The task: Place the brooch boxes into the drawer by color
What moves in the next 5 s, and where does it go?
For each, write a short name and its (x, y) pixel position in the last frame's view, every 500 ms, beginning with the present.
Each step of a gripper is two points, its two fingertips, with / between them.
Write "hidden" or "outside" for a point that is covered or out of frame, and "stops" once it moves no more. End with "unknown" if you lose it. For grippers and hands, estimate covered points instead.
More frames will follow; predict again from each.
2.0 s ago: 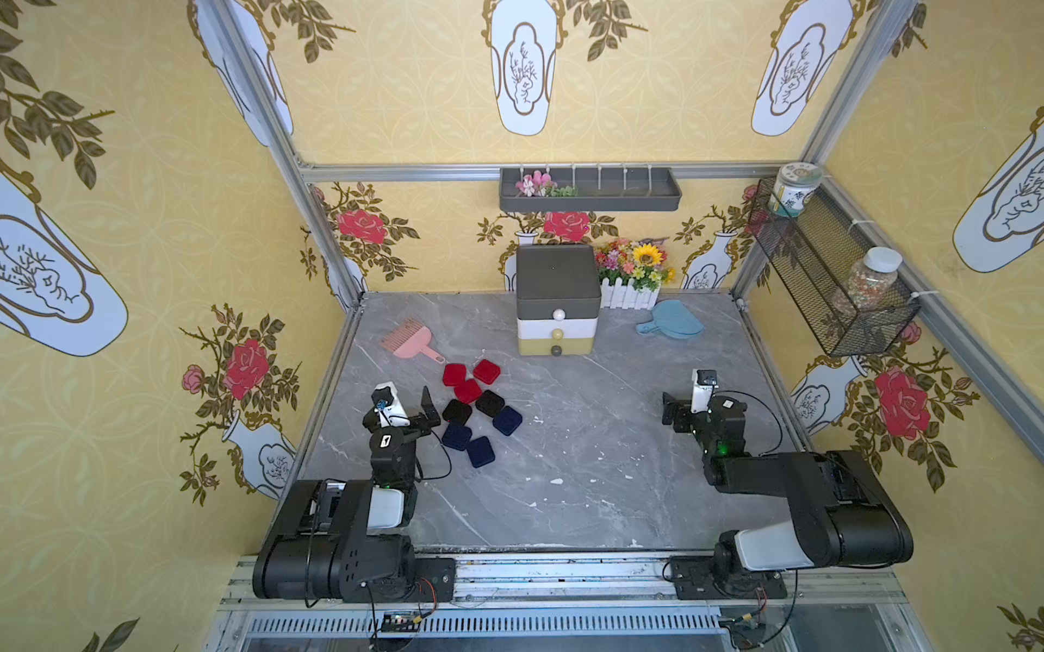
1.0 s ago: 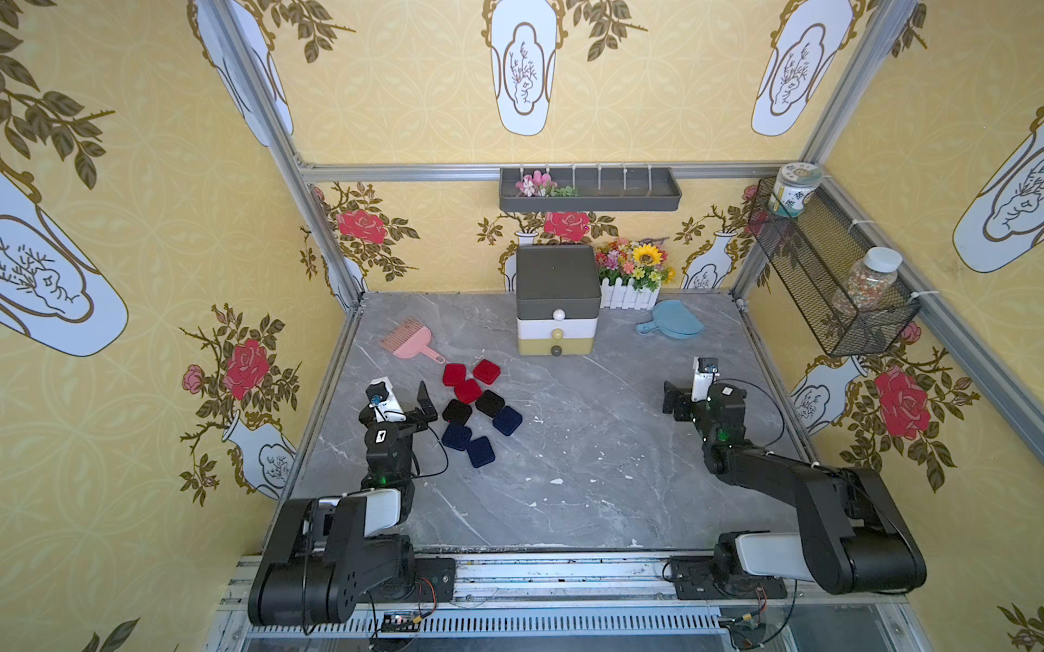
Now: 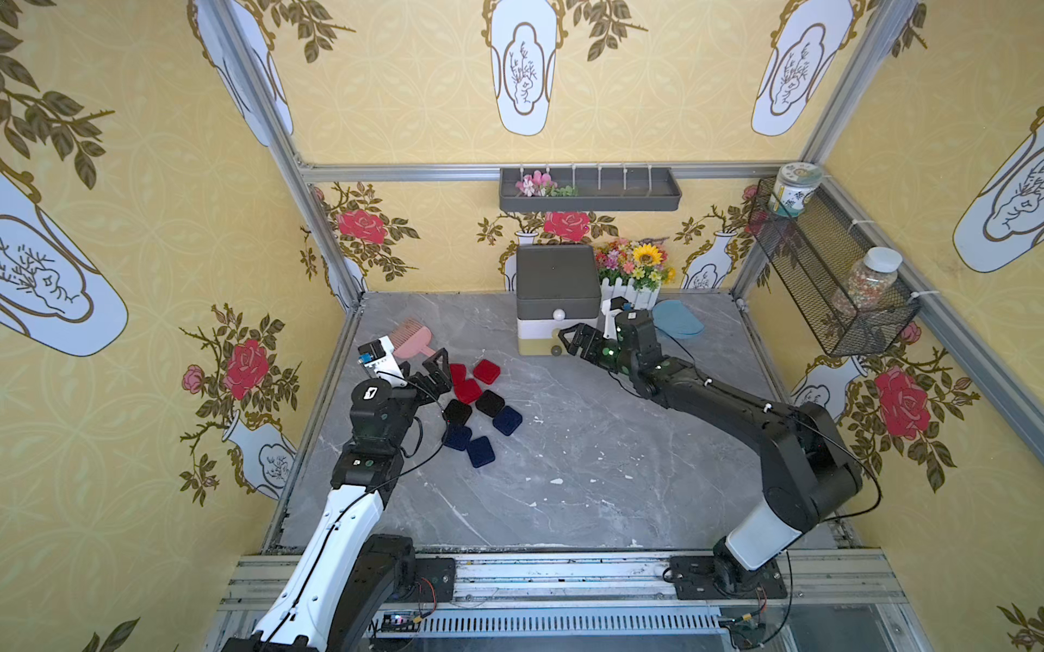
gray drawer with white knob: (558, 290) (558, 290) (556, 290) (556, 290) (556, 296) (555, 311) (555, 323) (556, 329) stops
robot's right gripper: (562, 333)/(588, 345) (548, 319)/(565, 329) (549, 313)/(562, 321) (551, 312)/(562, 318) (554, 317)/(562, 321) (553, 341)/(561, 344) (550, 355)/(559, 358) (553, 362)/(562, 364) (549, 364)/(569, 367) (549, 365)/(575, 367) (575, 385)/(605, 383)

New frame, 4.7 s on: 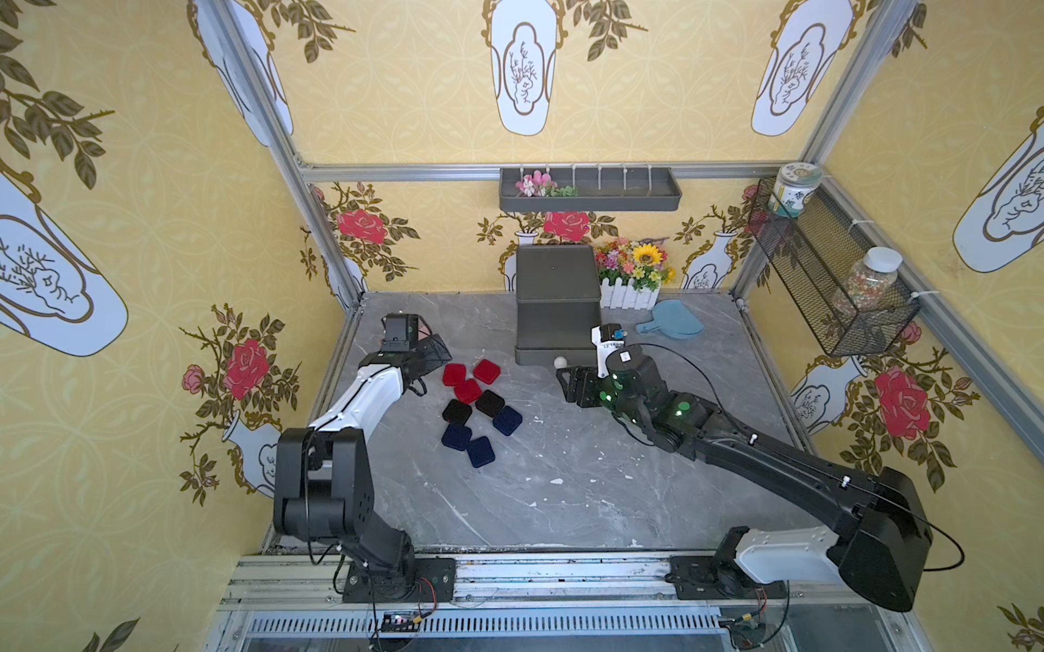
red brooch box: (454, 375) (454, 375) (454, 375) (454, 375) (450, 378) (450, 378) (453, 375) (464, 364) (475, 352) (502, 358) (526, 366)
robot's left gripper: (408, 370)/(443, 350) (427, 376)/(457, 360) (439, 378)/(470, 364) (438, 381)/(466, 370) (441, 382)/(463, 374) (435, 373)/(463, 363) (439, 380)/(463, 372) (440, 378)/(459, 372) (462, 353)/(485, 351) (512, 358)/(534, 372) (533, 373)/(552, 392)
robot's right gripper: (557, 372)/(585, 372) (581, 386)/(612, 384) (583, 386)/(615, 384) (584, 388)/(616, 386) (585, 388)/(617, 387) (587, 386)/(618, 385) (589, 388)/(621, 387) (588, 384)/(619, 383) (591, 362)/(622, 360) (572, 357)/(596, 354) (535, 373)/(553, 370)

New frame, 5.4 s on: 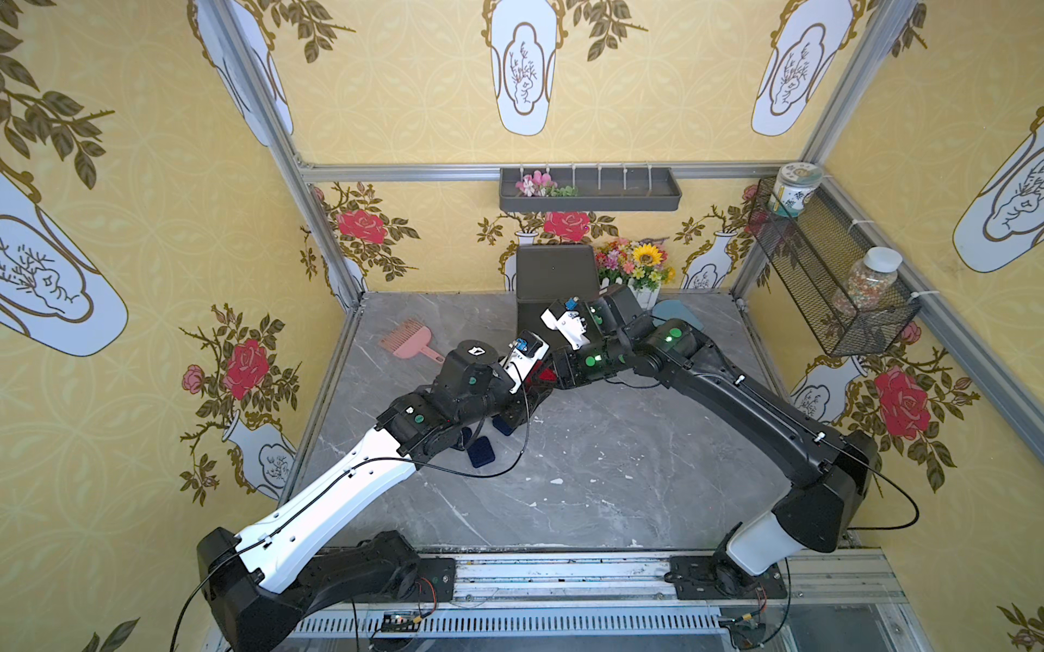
red brooch box: (545, 373) (543, 352) (539, 333) (530, 327) (532, 331) (542, 332) (538, 330) stops
robot's left gripper: (531, 371)/(550, 390) (515, 360)/(552, 390) (415, 344)/(459, 338) (416, 353)/(458, 344) (418, 354)/(460, 345) (419, 355)/(460, 346) (419, 355)/(460, 346) (417, 355)/(458, 346) (417, 358)/(458, 348) (427, 372)/(463, 357) (445, 390)/(477, 376)
robot's right gripper: (531, 380)/(542, 378) (533, 369)/(541, 367) (536, 330)/(544, 331) (529, 322)/(537, 324) (529, 322)/(548, 325) (544, 318)/(563, 319) (560, 332)/(561, 332) (548, 332)/(549, 332) (553, 323)/(560, 322) (577, 342)/(603, 339) (595, 364)/(623, 363)

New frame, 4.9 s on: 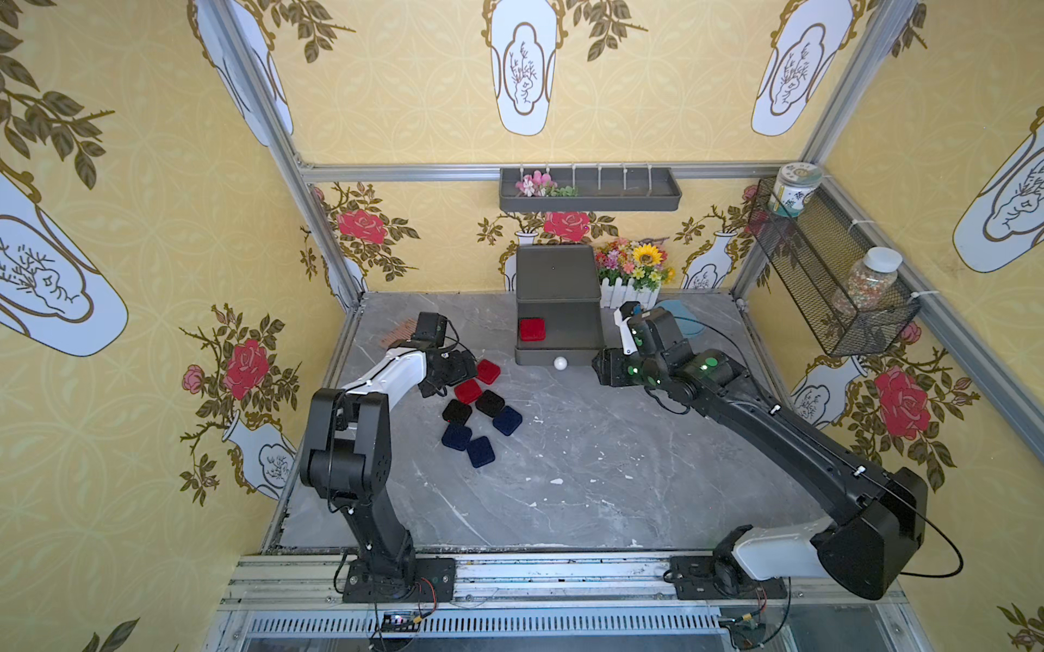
red brooch box: (468, 391) (468, 391) (465, 393) (458, 385) (485, 363) (508, 365) (524, 376) (533, 381) (574, 336) (568, 318) (557, 323)
robot's left gripper: (442, 386)/(474, 371) (450, 395)/(482, 383) (452, 397)/(477, 388) (447, 386)/(471, 378) (461, 355)/(488, 355) (513, 361)/(538, 380) (521, 367)/(545, 388) (519, 368)/(546, 392) (468, 341)/(513, 354) (435, 340)/(479, 336) (436, 341)/(480, 337)
robot's right gripper: (593, 363)/(621, 361) (601, 365)/(629, 364) (603, 367)/(631, 366) (605, 366)/(633, 366) (598, 357)/(624, 358) (548, 348)/(572, 345) (525, 370)/(546, 364) (529, 376)/(537, 373) (572, 332)/(581, 333) (567, 314)/(575, 316) (554, 319)/(562, 321)

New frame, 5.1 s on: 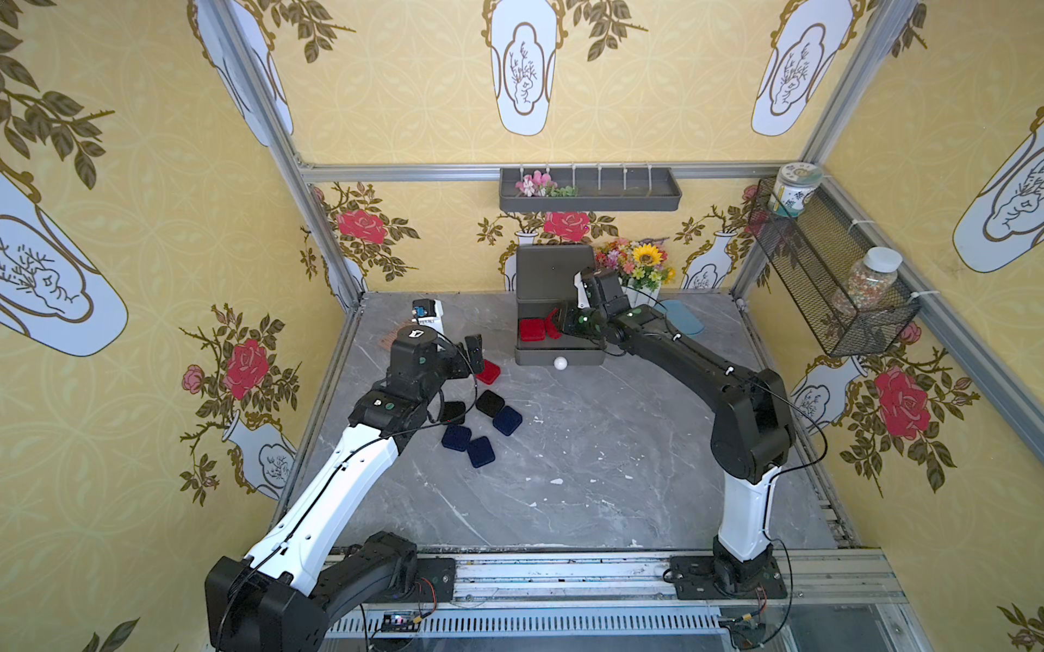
robot's left gripper: (436, 341)/(480, 337) (436, 343)/(479, 338) (418, 348)/(460, 336) (418, 355)/(458, 340) (421, 358)/(460, 343) (440, 366)/(475, 351) (460, 367)/(494, 354) (468, 374)/(501, 362) (470, 377)/(499, 368) (472, 379)/(493, 373) (459, 368)/(482, 362)
robot's right gripper: (553, 318)/(567, 321) (555, 315)/(580, 317) (574, 321)/(575, 321) (566, 317)/(568, 317) (556, 320)/(561, 319) (565, 307)/(586, 306) (594, 332)/(616, 331) (598, 336)/(621, 336) stops

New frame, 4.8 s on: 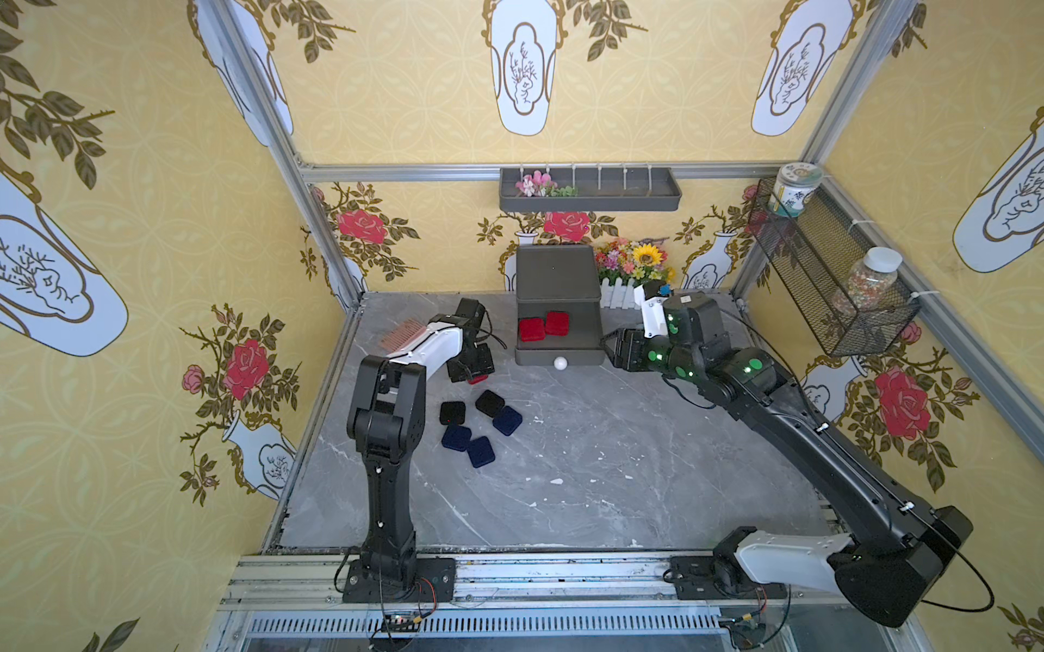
red brooch box: (476, 373) (483, 353) (503, 352) (517, 358) (520, 359) (554, 338) (574, 324) stops
robot's left gripper: (466, 378)/(488, 372) (458, 351)/(483, 348) (496, 356)/(518, 363) (511, 362)/(532, 374) (511, 364)/(532, 377) (494, 350)/(532, 368) (440, 338)/(482, 335) (424, 339)/(465, 332) stops
robot's right gripper: (600, 341)/(624, 342) (593, 335)/(617, 336) (541, 351)/(565, 347) (515, 351)/(538, 347) (520, 355)/(525, 354) (545, 334)/(554, 333) (582, 310)/(591, 311) (578, 326)/(587, 326) (574, 320)/(593, 321) (573, 318)/(590, 315) (580, 324)/(581, 324)

